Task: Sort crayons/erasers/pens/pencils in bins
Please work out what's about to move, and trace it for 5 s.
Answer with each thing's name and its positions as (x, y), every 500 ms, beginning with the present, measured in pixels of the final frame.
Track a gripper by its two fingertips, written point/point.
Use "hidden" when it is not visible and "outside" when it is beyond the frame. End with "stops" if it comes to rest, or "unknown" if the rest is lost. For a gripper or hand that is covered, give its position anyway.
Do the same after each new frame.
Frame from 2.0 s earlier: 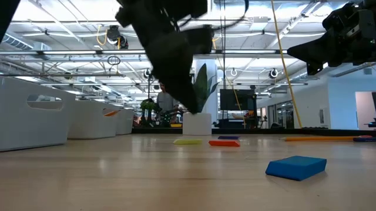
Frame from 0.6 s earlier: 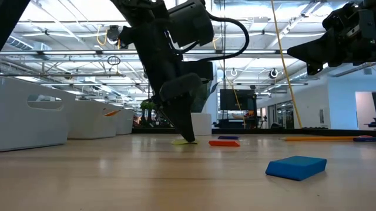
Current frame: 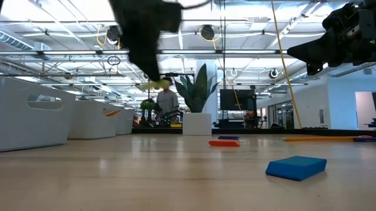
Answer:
robot's left gripper: (157, 82)/(158, 81) outside outside outside outside outside outside (218, 61)/(216, 50) (223, 130)/(222, 132) (219, 150)/(218, 154) (214, 156)/(213, 157)

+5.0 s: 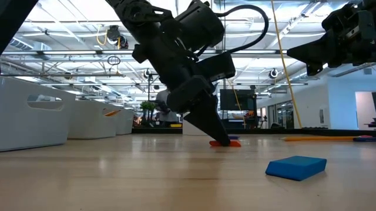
red-orange eraser: (225, 144) (148, 61) hidden hidden hidden hidden hidden hidden hidden hidden hidden
robot's left gripper: (214, 156)/(213, 157) (174, 56)/(172, 52) outside outside outside outside outside outside outside outside outside

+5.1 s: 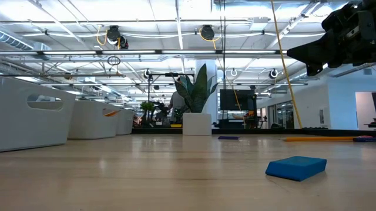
robot's left gripper: outside (188, 13)/(191, 4) (210, 22)/(215, 14) (218, 24)/(224, 15) outside outside outside outside outside outside outside
robot's right gripper: (289, 56)/(289, 57) (288, 57)/(288, 57) (283, 58)/(283, 58) (283, 43)/(283, 42) outside (281, 11)/(281, 12) (226, 36)/(226, 37) (223, 8)/(223, 9) (241, 54)/(243, 57) (217, 82)/(223, 83) (222, 123)/(225, 121)

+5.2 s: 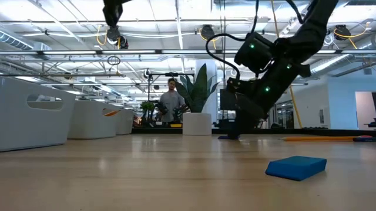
dark purple eraser: (229, 138) (222, 116) (216, 94) (208, 72) (197, 49) (188, 32) hidden hidden hidden hidden hidden
blue eraser: (296, 168) (296, 168) (296, 168) (296, 168) (296, 168) (296, 168) (296, 168) (296, 168) (296, 168) (296, 168) (266, 84)
robot's left gripper: outside outside (141, 55)/(152, 33) (171, 49)/(177, 26) (193, 36)/(194, 18) (192, 33)/(193, 31) outside outside outside outside outside
robot's right gripper: (231, 133)/(234, 131) (232, 141)/(234, 140) (227, 131)/(227, 130) (200, 45)/(200, 45) (193, 34)/(194, 34) (193, 31)/(194, 32) outside outside/(196, 10) (290, 113)/(241, 113) (326, 183)/(277, 171) (293, 147)/(285, 145)

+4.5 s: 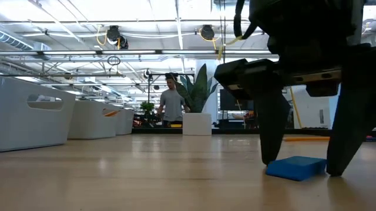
blue eraser: (296, 168) (266, 84) hidden (269, 127) hidden hidden hidden (66, 207) (68, 206) (69, 202) (69, 202)
robot's left gripper: outside outside outside outside (170, 9)/outside (148, 64)/outside (126, 174)/outside outside outside (69, 190)/outside (124, 66)/outside
robot's right gripper: (326, 183)/(277, 171) (293, 147)/(285, 145) outside outside (306, 48)/(295, 53) (360, 35)/(329, 53) outside outside (328, 1)/(328, 1) stops

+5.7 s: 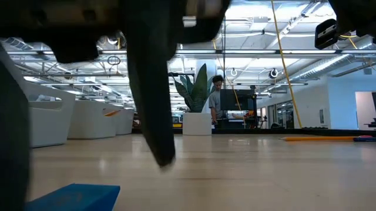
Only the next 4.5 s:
blue eraser: (69, 202) (22, 184) (25, 184) (17, 186) hidden hidden hidden hidden (92, 18) (153, 142)
robot's left gripper: (149, 146)/(11, 190) (98, 68)/outside (78, 141)/outside outside outside outside outside outside (98, 22)/outside (129, 39)/(131, 22)
robot's right gripper: (328, 2)/(328, 2) (328, 2)/(328, 2) (328, 2)/(328, 2) (328, 2)/(328, 2) (328, 2)/(328, 2) (328, 2)/(328, 2) (328, 2)/(328, 2) outside (267, 5)/(266, 6) (301, 70)/(309, 73)

